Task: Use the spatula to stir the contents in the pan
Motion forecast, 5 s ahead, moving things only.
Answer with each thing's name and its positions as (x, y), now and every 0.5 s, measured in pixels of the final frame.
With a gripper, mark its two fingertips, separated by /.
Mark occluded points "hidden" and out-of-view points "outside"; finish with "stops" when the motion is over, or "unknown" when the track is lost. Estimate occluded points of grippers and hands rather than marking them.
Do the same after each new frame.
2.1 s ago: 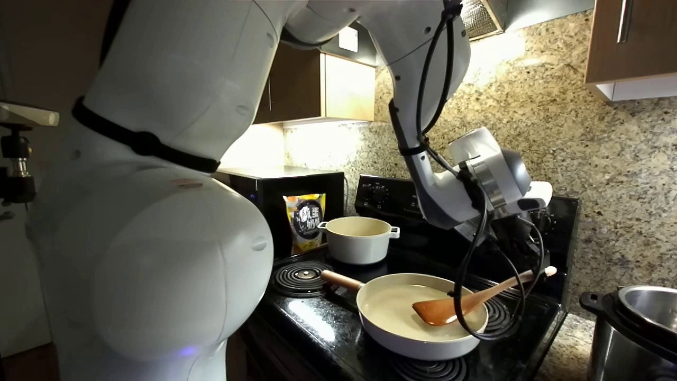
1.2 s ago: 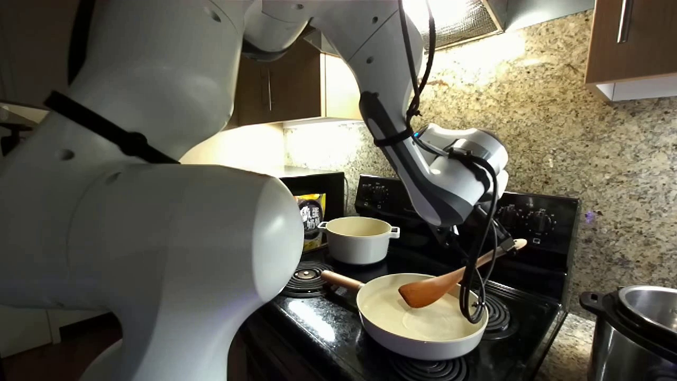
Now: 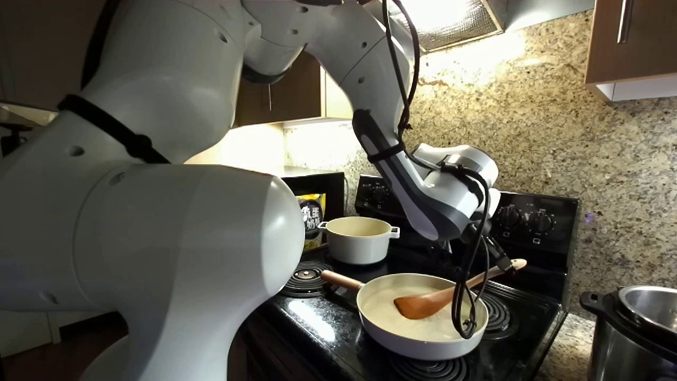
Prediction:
wooden spatula: (454, 291) (475, 299) (477, 310) (459, 311) (449, 302) (467, 298) (481, 305) (466, 297) (451, 290) (459, 284) (482, 297)
gripper: (512, 273)/(507, 267) (542, 282)/(536, 275) (550, 305)/(545, 298) (523, 311)/(517, 304) (508, 293)/(504, 286) (534, 289)/(528, 282) (552, 304)/(546, 297) (516, 296)/(511, 289) (511, 278)/(506, 272) (519, 269)/(514, 263) (547, 282)/(541, 276)

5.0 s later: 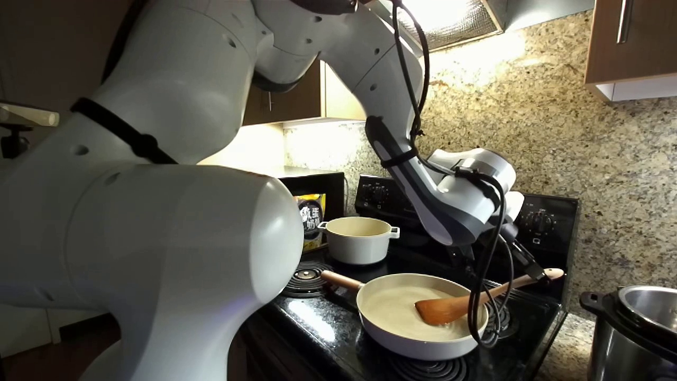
wooden spatula: (482, 297) (482, 310) (458, 308) (448, 297) (462, 292) (466, 292) (458, 291) (450, 290) (455, 289) (467, 295) (459, 300)
gripper: (547, 282)/(541, 276) (555, 299)/(549, 292) (522, 305)/(517, 298) (506, 287)/(501, 281) (518, 271)/(513, 265) (553, 292)/(546, 285) (533, 302)/(527, 295) (510, 282)/(505, 276) (512, 273)/(507, 268) (527, 278)/(523, 274) (527, 286)/(524, 282)

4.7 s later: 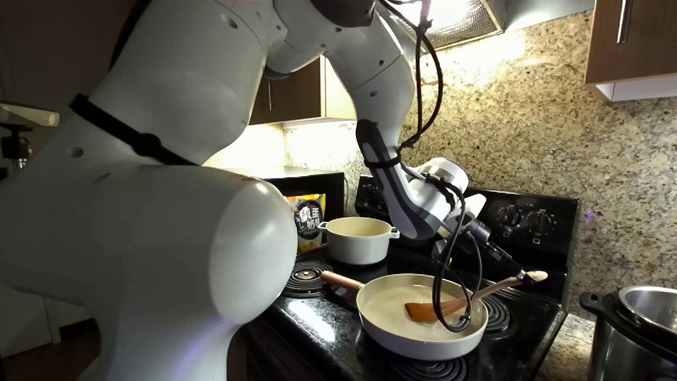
wooden spatula: (471, 298) (453, 301) (451, 295) (452, 286) (461, 289) (466, 296) (459, 297) (456, 298) (455, 304) (453, 311) (448, 306)
gripper: (532, 282)/(528, 278) (518, 287)/(515, 284) (493, 286)/(491, 282) (503, 269)/(500, 265) (522, 275)/(520, 272) (525, 286)/(523, 283) (513, 290)/(512, 287) (514, 289)/(512, 286) (513, 298)/(511, 294) (517, 317)/(515, 314) (508, 305)/(507, 302)

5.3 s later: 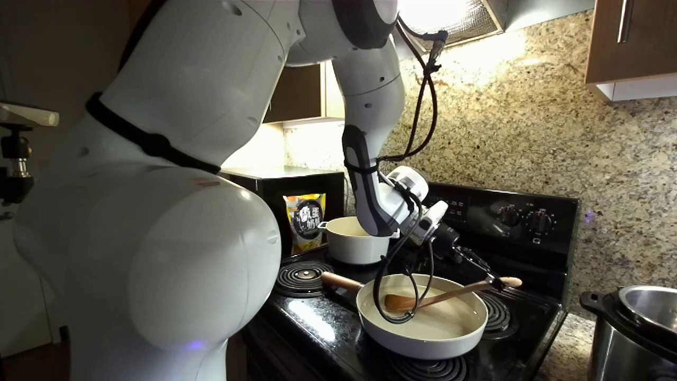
wooden spatula: (446, 296) (460, 292) (462, 296) (455, 300) (449, 303) (444, 306) (438, 309) stops
gripper: (504, 287)/(504, 284) (515, 280)/(516, 277) (519, 284)/(521, 281) (513, 290)/(514, 288) (522, 304)/(523, 299) (517, 299)/(516, 287) (502, 280)/(487, 267) (503, 269)/(474, 260) (499, 258)/(462, 256) (486, 262)/(450, 259) (456, 288)/(417, 283)

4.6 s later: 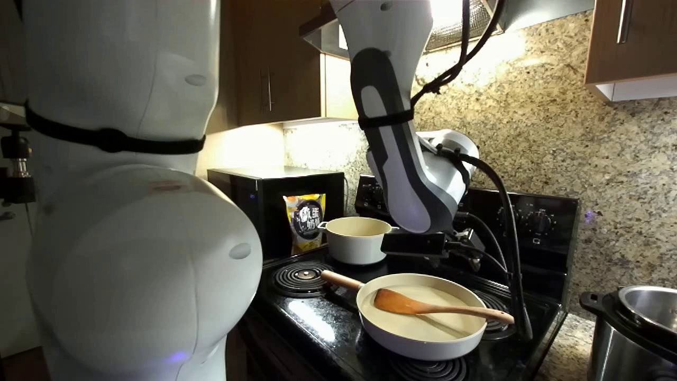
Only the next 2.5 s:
gripper: (477, 267)/(440, 264) (456, 294)/(416, 290) (455, 313)/(414, 305) (456, 304)/(415, 297) (461, 285)/(419, 281) (443, 301)/(401, 297)

